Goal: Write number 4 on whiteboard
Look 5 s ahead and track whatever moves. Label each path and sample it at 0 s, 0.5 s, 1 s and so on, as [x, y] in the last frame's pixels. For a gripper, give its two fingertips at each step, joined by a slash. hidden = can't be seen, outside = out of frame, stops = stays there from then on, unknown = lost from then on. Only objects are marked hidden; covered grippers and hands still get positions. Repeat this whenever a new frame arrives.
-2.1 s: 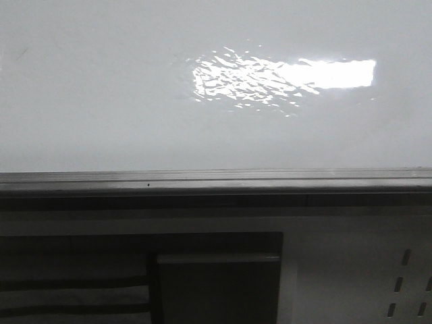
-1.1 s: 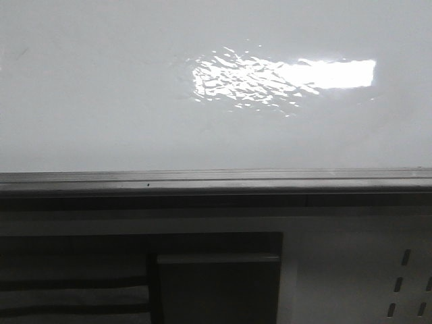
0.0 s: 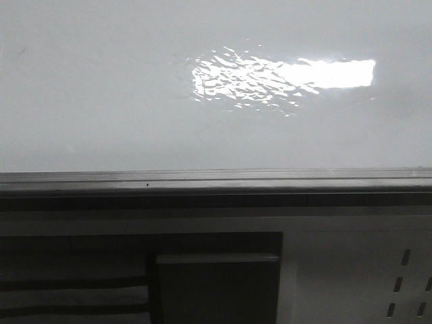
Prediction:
white marker wrapped in tape: hidden hidden hidden hidden hidden hidden hidden [7, 38] [67, 30] [141, 20] [185, 12]
left gripper: outside outside outside outside outside [5, 103]/[0, 57] outside outside outside outside [166, 53]/[152, 26]

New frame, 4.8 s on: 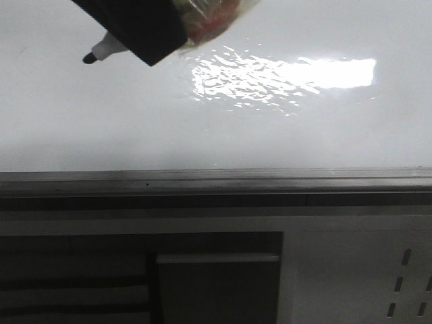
white marker wrapped in tape: [186, 14] [182, 11] [184, 10] [275, 14] [355, 35] [304, 9] [276, 44] [284, 72] [295, 55] [288, 26] [280, 6]
left gripper: [167, 54]/[154, 27] [163, 51]/[150, 24] [167, 49]/[154, 22] outside outside outside outside outside outside outside [216, 43]/[211, 3]
right gripper: outside outside outside [316, 0]/[323, 2] [374, 30]/[394, 31] outside outside [285, 69]/[305, 73] [295, 55]/[315, 58] [308, 22]/[329, 20] outside

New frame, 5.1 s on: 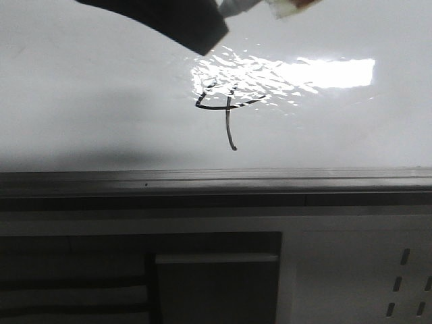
white marker wrapped in tape: [278, 3] [287, 7] [285, 7] [199, 2] [83, 15] [2, 31] [5, 39] [7, 43] stops
left gripper: [216, 43]/[211, 3] [269, 48]/[258, 10] [272, 39]/[259, 9] [230, 15]/[218, 3] outside outside outside [13, 90]/[4, 40] outside outside outside

